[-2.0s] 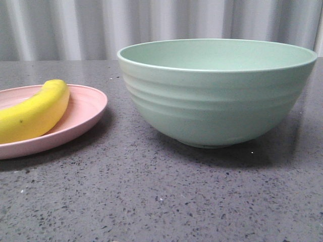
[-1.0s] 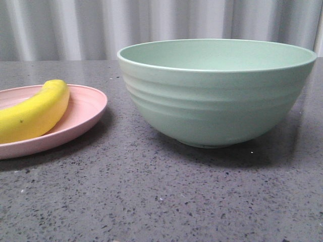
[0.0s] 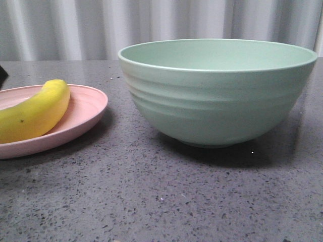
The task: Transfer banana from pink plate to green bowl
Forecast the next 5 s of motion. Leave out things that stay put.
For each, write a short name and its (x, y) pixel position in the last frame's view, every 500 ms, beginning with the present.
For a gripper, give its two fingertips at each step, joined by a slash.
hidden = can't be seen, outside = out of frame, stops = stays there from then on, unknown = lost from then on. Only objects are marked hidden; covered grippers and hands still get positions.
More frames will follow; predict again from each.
yellow banana: (26, 114) (25, 112) (24, 109) (24, 104) (69, 37) (105, 25) (113, 26) hidden hidden hidden (217, 46)
left gripper: (0, 93)/(5, 79) (6, 107)/(9, 91) (13, 113)/(7, 95) (23, 117)/(8, 97) (86, 40)/(69, 24) (136, 22)/(114, 8) (148, 22)/(125, 8) outside outside outside outside
right gripper: outside outside outside outside outside (216, 3)/(217, 0) (198, 11)/(198, 0) outside outside outside outside

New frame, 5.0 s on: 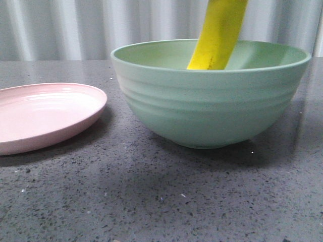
yellow banana: (216, 45) (239, 55) (253, 67) stops

